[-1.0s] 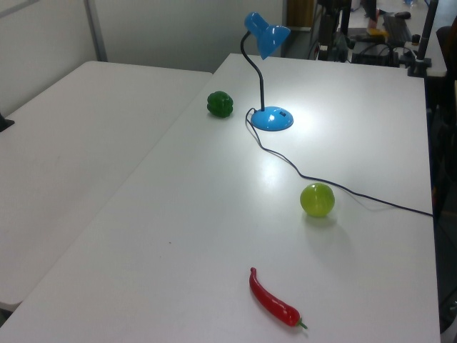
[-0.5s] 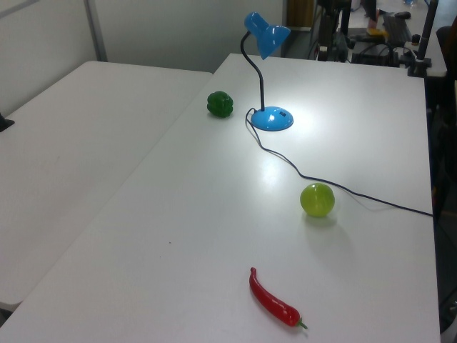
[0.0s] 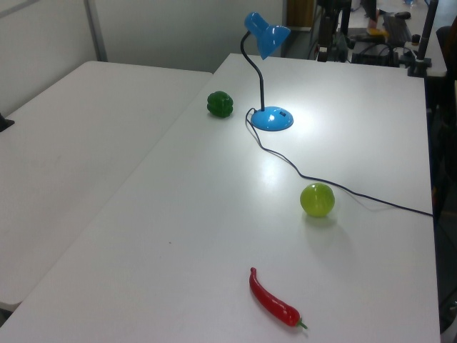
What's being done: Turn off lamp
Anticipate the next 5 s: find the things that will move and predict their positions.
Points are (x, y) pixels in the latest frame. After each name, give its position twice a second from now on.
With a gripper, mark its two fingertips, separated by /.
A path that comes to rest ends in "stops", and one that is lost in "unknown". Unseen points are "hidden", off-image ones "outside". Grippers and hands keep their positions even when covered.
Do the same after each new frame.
gripper: (327, 51)/(322, 61) (321, 59)/(320, 61) (318, 60)/(318, 60) (322, 65)/(322, 65) (335, 80)/(335, 81) (340, 92)/(340, 92) (328, 104)/(328, 104) (310, 108)/(310, 108) (298, 108)/(298, 108) (292, 106)/(292, 106) (288, 107)/(288, 107)

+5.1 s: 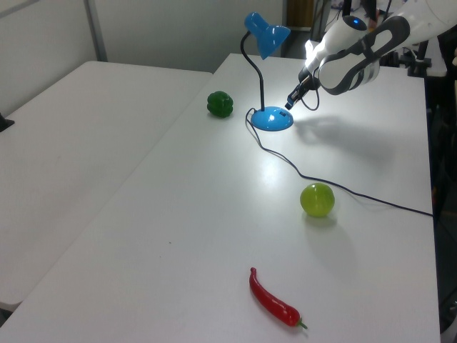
gripper: (288, 108)/(288, 108) (287, 112)/(287, 113) (284, 111)/(284, 111) (284, 112)/(284, 113) (286, 115)/(286, 115) (288, 116)/(288, 116) (298, 119)/(298, 119) (336, 105)/(334, 108) (366, 49)/(359, 55) (361, 24)/(345, 28) (340, 44)/(327, 53)

